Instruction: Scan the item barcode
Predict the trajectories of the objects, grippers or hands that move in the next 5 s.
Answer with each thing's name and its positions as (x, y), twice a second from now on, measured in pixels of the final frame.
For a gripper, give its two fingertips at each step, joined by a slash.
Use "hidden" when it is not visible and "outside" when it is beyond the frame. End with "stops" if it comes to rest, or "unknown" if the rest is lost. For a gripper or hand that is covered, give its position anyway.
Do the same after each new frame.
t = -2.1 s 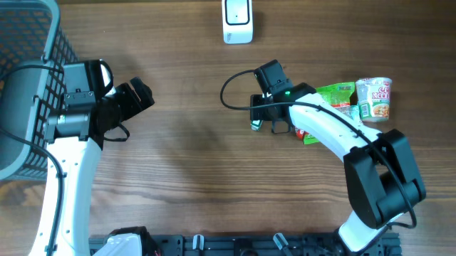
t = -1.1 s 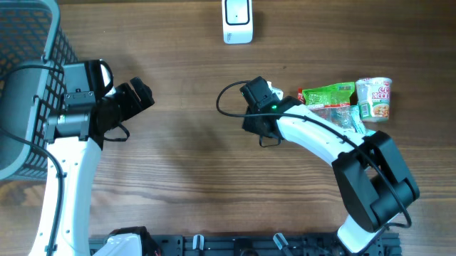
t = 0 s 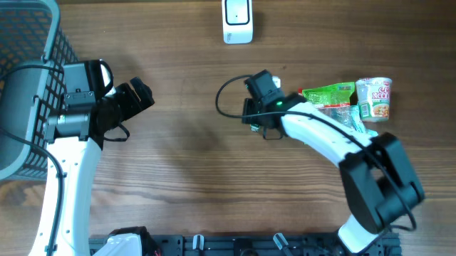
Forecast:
small green and white box: (259, 114) (259, 114) (259, 114) (259, 114) (259, 114) hidden hidden hidden (249, 112) stops
robot's left gripper: (118, 109)/(149, 91) (114, 111)/(146, 93) (142, 90)/(173, 79) (230, 102)/(262, 107) (253, 104)/(272, 109) (251, 115)/(265, 119) (251, 120)/(259, 122) (251, 115)/(257, 117) (220, 88)/(237, 89) (242, 114)/(258, 122) (240, 113)/(249, 118)
robot's right gripper: (248, 110)/(267, 112) (304, 81)/(329, 91) (325, 79)/(353, 96) (324, 80)/(353, 96) (324, 80)/(353, 96) (324, 80)/(353, 96) (324, 80)/(353, 96) (324, 80)/(353, 96) (325, 77)/(353, 96) (328, 74)/(350, 99) (328, 74)/(350, 99)

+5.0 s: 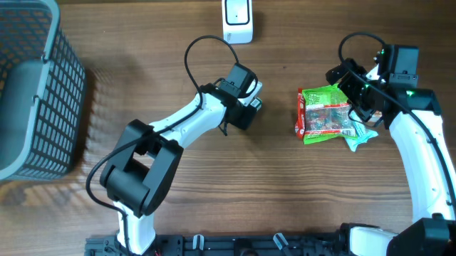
small green and white box: (249, 112) (247, 111) (245, 94) (245, 67) (252, 65) (253, 68) (252, 67) (251, 65) stops
robot's left gripper: (241, 113)/(249, 118) (243, 117)/(247, 118) (242, 93)/(247, 94) (241, 74)/(243, 74) (246, 75)/(248, 74) (247, 77)/(248, 77) (247, 77)/(248, 77) (246, 77)/(247, 76) stops
robot's right gripper: (328, 74)/(350, 99) (328, 74)/(350, 99) (329, 70)/(350, 96) (289, 84)/(298, 87) (264, 93)/(265, 88) (252, 85)/(255, 81) (252, 80)/(254, 77) (249, 78)/(251, 75) (250, 74)/(251, 73) (249, 74)/(253, 69) (247, 71)/(249, 68)

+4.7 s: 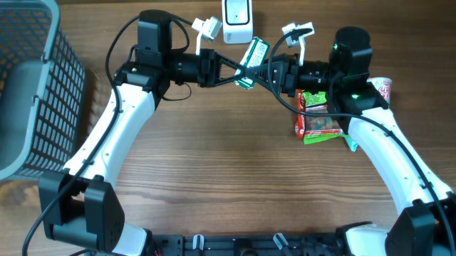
small green and white box: (252, 63) (252, 63) (252, 68) (252, 73) (284, 44) (263, 38) (243, 31) hidden hidden hidden hidden
robot's left gripper: (247, 73)/(247, 73) (246, 74)/(247, 73) (245, 73)/(246, 73) (217, 56)/(226, 51) (170, 54)/(191, 41) (127, 61)/(158, 46) stops
robot's right gripper: (247, 73)/(250, 68) (247, 71)/(249, 67) (249, 67)/(250, 64) (253, 78)/(256, 78) (300, 53)/(308, 53) (248, 39)/(256, 38) (241, 39)/(248, 37) (239, 18)/(246, 17) (240, 21)/(246, 20) (234, 21)/(240, 20) (232, 26)/(238, 26)

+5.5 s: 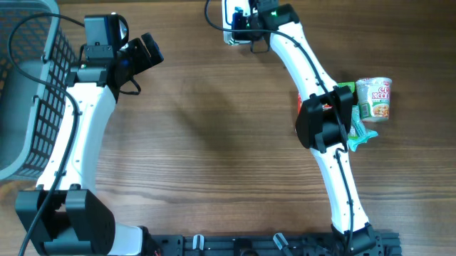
small green and white box: (238, 25) (256, 55) (274, 85) (288, 109) stops
robot's right gripper: (235, 30)/(241, 30) (277, 42)/(284, 42) (288, 97)/(295, 97) (277, 114)/(309, 109) (274, 88)/(308, 84) (259, 39)/(293, 37) (262, 25)/(297, 23) outside (455, 70)/outside (409, 146)/outside (377, 121)/(422, 124)

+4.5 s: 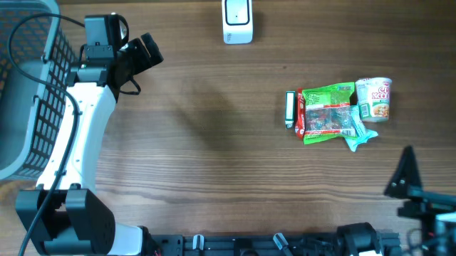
robot's left gripper: (123, 63)/(155, 47) (123, 63)/(155, 47) (123, 63)/(155, 47) (123, 63)/(155, 47) (123, 63)/(155, 47) (102, 47)/(139, 31) (32, 102)/(84, 91) (64, 171)/(109, 162) (69, 134)/(115, 141) (109, 122)/(149, 132) (129, 135)/(162, 135)
robot's right gripper: (409, 146)/outside (377, 121)/(422, 124) (334, 126)/(370, 128) (331, 128)/(366, 130) stops

